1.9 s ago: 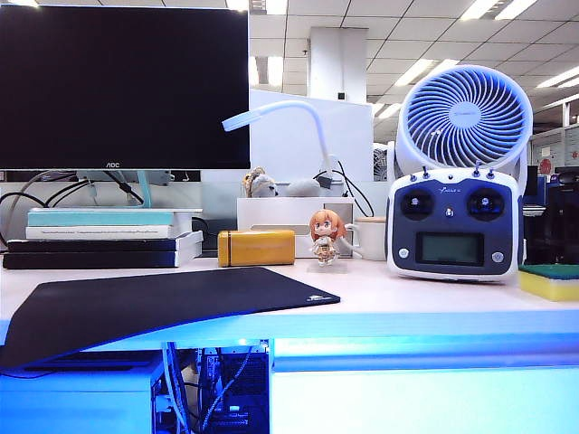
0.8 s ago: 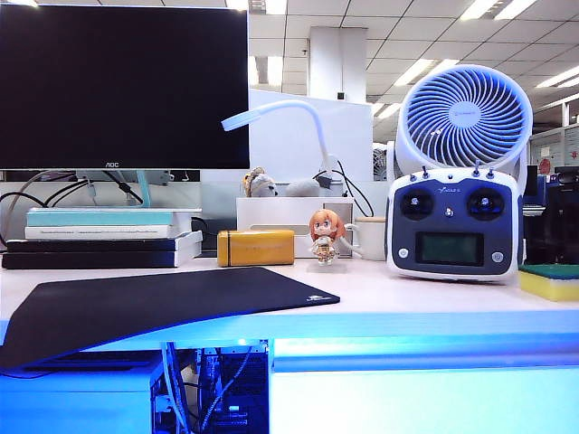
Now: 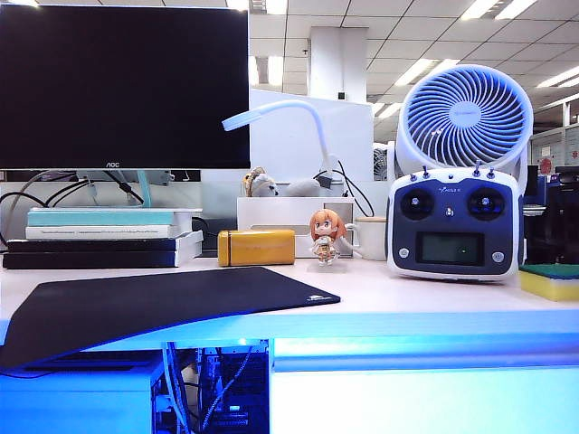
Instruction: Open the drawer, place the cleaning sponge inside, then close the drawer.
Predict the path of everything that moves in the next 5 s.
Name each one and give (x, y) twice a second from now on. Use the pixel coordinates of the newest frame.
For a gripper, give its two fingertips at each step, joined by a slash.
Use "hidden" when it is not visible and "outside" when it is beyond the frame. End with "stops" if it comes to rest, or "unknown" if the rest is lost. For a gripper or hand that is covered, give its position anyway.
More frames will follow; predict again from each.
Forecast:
robot's right gripper: outside (569, 61)/(570, 63) (569, 191)/(571, 192) outside (548, 249)/outside (537, 234)/(565, 310) (577, 234)/outside (571, 267)/outside (568, 261)/outside (564, 259)/outside (563, 256)/outside

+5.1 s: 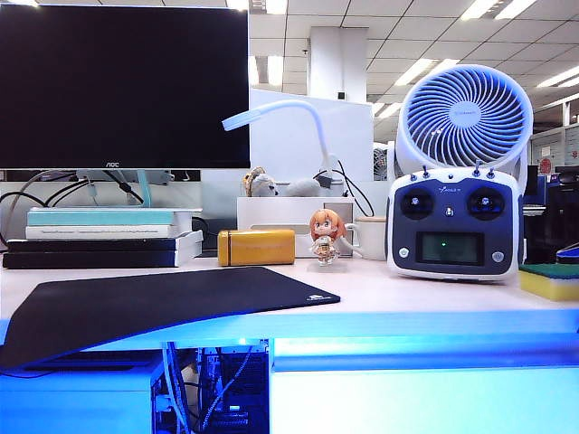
robot's right gripper: (564, 256)/outside (566, 271)/outside (564, 272)/outside (563, 288)/outside (555, 282)/outside (553, 274)/(575, 345) (555, 273)/(575, 350) (555, 282)/outside (554, 270)/(575, 345) (557, 291)/outside (554, 294)/(574, 371)

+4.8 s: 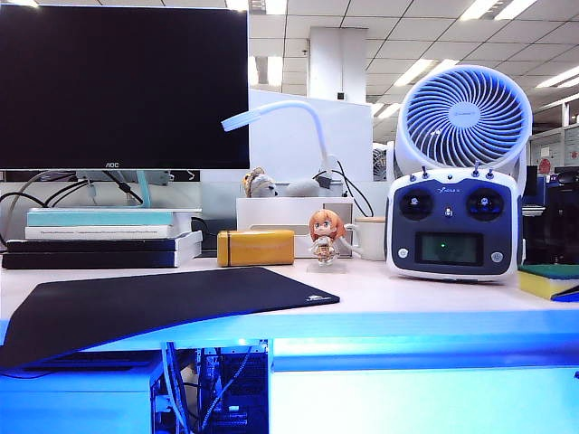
robot's right gripper: (555, 299)/(577, 374) (561, 301)/outside (571, 266)/outside (570, 267)/outside (559, 274)/outside (555, 272)/outside (555, 254)/outside (569, 273)/outside (563, 277)/outside (554, 271)/outside (577, 263)/outside

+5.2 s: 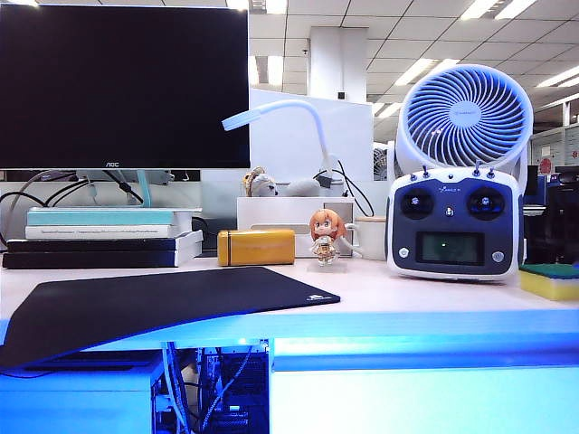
robot's right gripper: outside (577, 275)/outside (575, 274)/outside outside outside outside outside outside (561, 271)/outside (569, 270)/outside outside

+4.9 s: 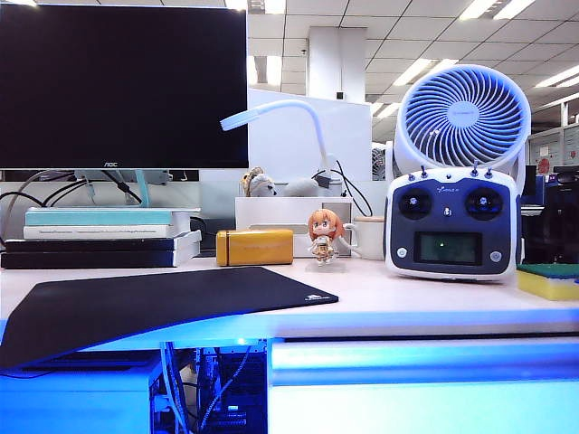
white desk drawer: (426, 390) (428, 396) (428, 399) stops
robot's right gripper: (577, 278)/outside outside outside outside outside outside outside outside outside (559, 44)/(577, 108) (514, 118)/(556, 163)

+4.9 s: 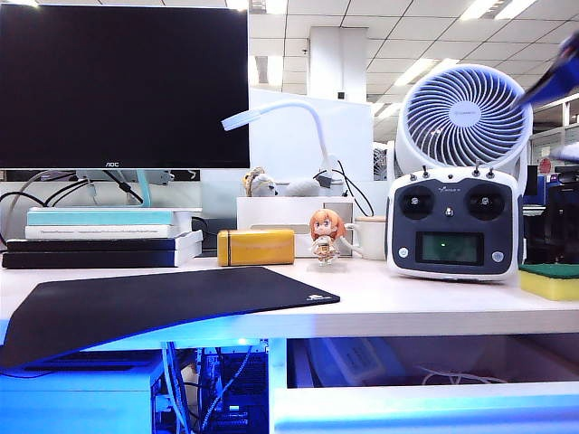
yellow and green sponge: (557, 282) (557, 282) (544, 281) (557, 254) (542, 273) (537, 280) (535, 273) (539, 234) (518, 278) (516, 367) (537, 378)
robot's right gripper: (517, 104)/(554, 153) (550, 208)/outside (567, 263)/outside (542, 244)/outside (541, 206)/outside (534, 248)/outside (562, 265)/(565, 266) (564, 217)/(567, 219) (524, 231)/(527, 233) (540, 352)/(544, 354) (514, 339)/(573, 373)

